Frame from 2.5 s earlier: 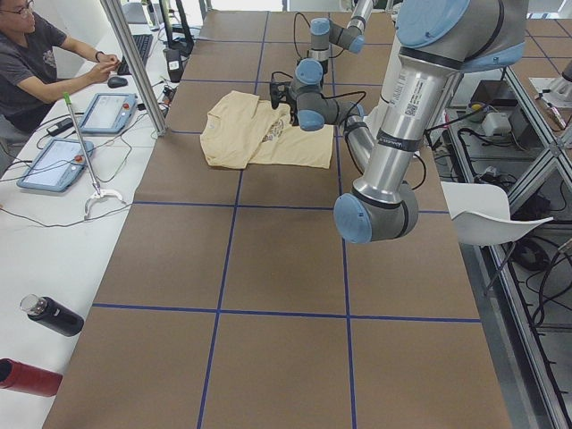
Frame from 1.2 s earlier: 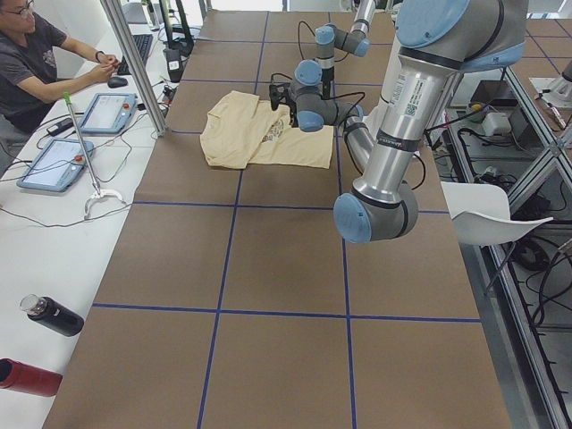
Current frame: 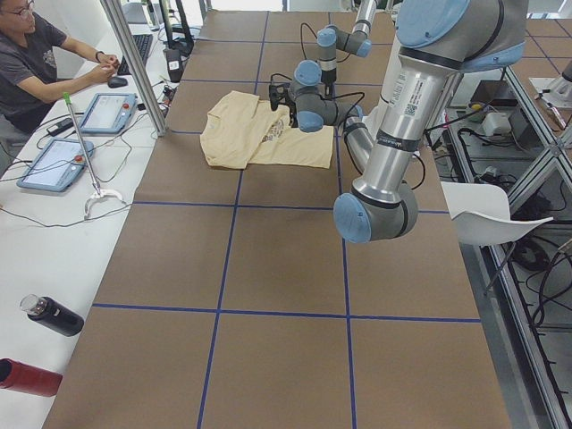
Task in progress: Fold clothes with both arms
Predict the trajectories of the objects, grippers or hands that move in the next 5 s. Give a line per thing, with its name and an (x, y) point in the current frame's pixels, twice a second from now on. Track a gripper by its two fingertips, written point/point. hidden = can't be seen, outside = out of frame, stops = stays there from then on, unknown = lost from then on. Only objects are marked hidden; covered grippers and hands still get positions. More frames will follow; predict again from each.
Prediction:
robot's left gripper: (290, 124)/(288, 103) (290, 125)/(287, 104) (292, 135)/(289, 114) (308, 151)/(305, 131) (321, 160)/(316, 142) (326, 168)/(321, 150) (330, 171)/(325, 155) (329, 172)/(325, 158) (329, 171)/(325, 160) (327, 169)/(325, 162) (326, 167)/(325, 161)
robot's right gripper: (330, 107)/(330, 105) (331, 105)/(331, 105) (330, 104)/(330, 104) (328, 100)/(328, 100) (326, 99)/(326, 99) (326, 99)/(326, 99) stops

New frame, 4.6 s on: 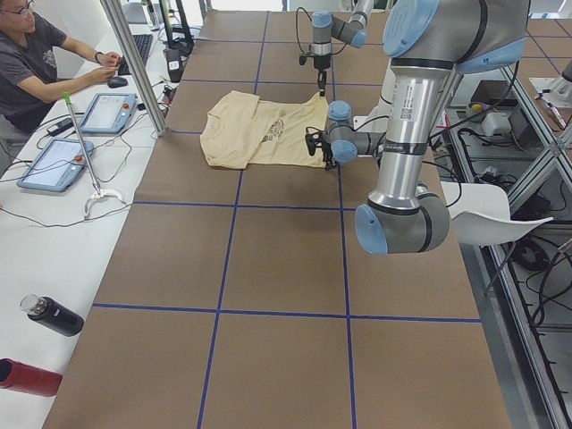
yellow t-shirt: (265, 131) (265, 131) (265, 131) (265, 131) (265, 131) (265, 130) (270, 129) (274, 128) stops
robot's left gripper: (327, 169)/(325, 162) (326, 167)/(324, 161) (326, 169)/(325, 163) (327, 168)/(325, 162) (326, 167)/(325, 161) (325, 164)/(325, 164) (325, 160)/(325, 159) (328, 150)/(328, 149) (342, 147)/(342, 146) (355, 143)/(355, 143) (332, 134)/(332, 134)
robot's right gripper: (323, 96)/(323, 96) (323, 96)/(323, 96) (322, 96)/(323, 96) (322, 96)/(322, 96) (322, 96)/(323, 95) (322, 96)/(322, 95) (323, 95)/(323, 95) (327, 90)/(327, 90) (342, 84)/(342, 84) (350, 83)/(350, 83) (326, 81)/(326, 81)

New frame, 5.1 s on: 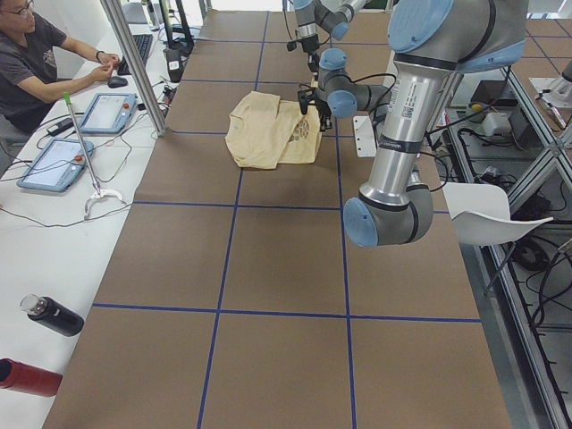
yellow t-shirt: (276, 129) (273, 128) (270, 127) (270, 125) (270, 124) (270, 125) (269, 125) (268, 126) (267, 126) stops
robot's left gripper: (322, 131)/(322, 131) (292, 128)/(292, 128) (282, 129)/(282, 129) (286, 123)/(286, 122) (292, 119)/(291, 118) (293, 119)/(293, 118) (291, 122)/(291, 122) (285, 128)/(285, 127) (281, 127)/(281, 127) (274, 128)/(274, 128) (262, 132)/(262, 131)
robot's right gripper: (318, 80)/(318, 80) (294, 79)/(295, 79) (286, 74)/(286, 74) (286, 72)/(286, 72) (297, 65)/(297, 65) (302, 59)/(302, 59) (292, 61)/(292, 61) (285, 65)/(285, 65) (277, 69)/(277, 69) (270, 69)/(270, 69) (264, 73)/(264, 73)

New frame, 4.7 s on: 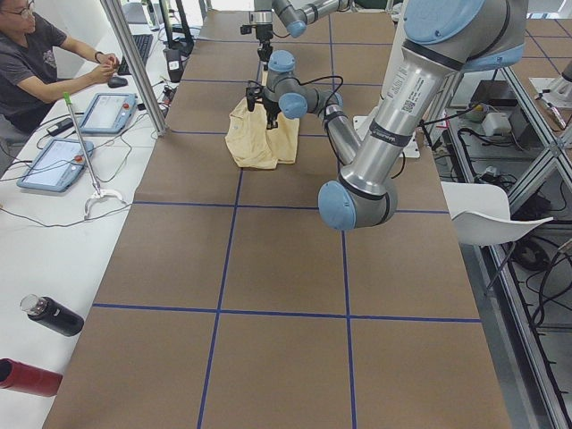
robot's left gripper: (270, 129)/(269, 128) (257, 135)/(257, 134) (247, 140)/(247, 140) (238, 152)/(238, 152) (233, 158)/(233, 158) (232, 156)/(232, 156) (233, 152)/(233, 152) (233, 154)/(232, 142) (234, 149)/(234, 130) stops
robot's right gripper: (267, 70)/(267, 70) (262, 75)/(262, 75) (256, 80)/(256, 80) (250, 86)/(250, 86) (249, 88)/(250, 88) (249, 89)/(249, 88) (248, 89)/(248, 89) (244, 93)/(248, 89) (243, 86)/(250, 81) (266, 88)/(271, 83) (281, 102)/(286, 96)

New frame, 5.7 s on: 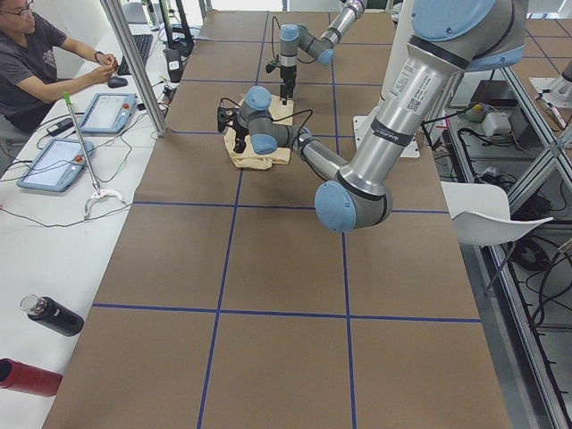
yellow t-shirt: (259, 131) (259, 131) (259, 131) (259, 131) (259, 131) (259, 131) (259, 131) (265, 131) (273, 131) (282, 131) (291, 131)
robot's right gripper: (285, 105)/(291, 98) (286, 106)/(291, 99) (287, 106)/(292, 100) (288, 107)/(293, 100) (288, 107)/(293, 100) (288, 108)/(293, 101) (289, 107)/(291, 104) (290, 105)/(290, 104) (298, 104)/(298, 104) (323, 112)/(323, 112) (345, 119)/(345, 119)

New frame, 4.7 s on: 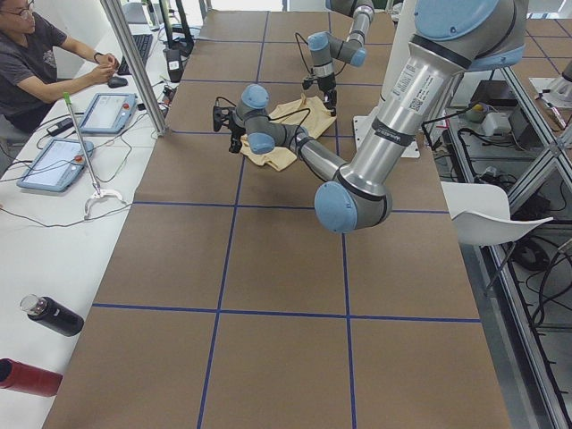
yellow t-shirt: (286, 131) (295, 132) (301, 133) stops
robot's left gripper: (231, 150)/(230, 130) (231, 150)/(230, 130) (231, 150)/(231, 129) (242, 154)/(241, 134) (261, 159)/(257, 140) (271, 164)/(266, 146) (280, 168)/(275, 151) (283, 171)/(278, 155) (283, 172)/(279, 158) (283, 172)/(279, 161) (282, 167)/(281, 166)
robot's right gripper: (334, 116)/(334, 116) (349, 121)/(349, 120) (332, 117)/(338, 110) (291, 97)/(301, 93) (277, 88)/(284, 83) (277, 84)/(283, 77) stops

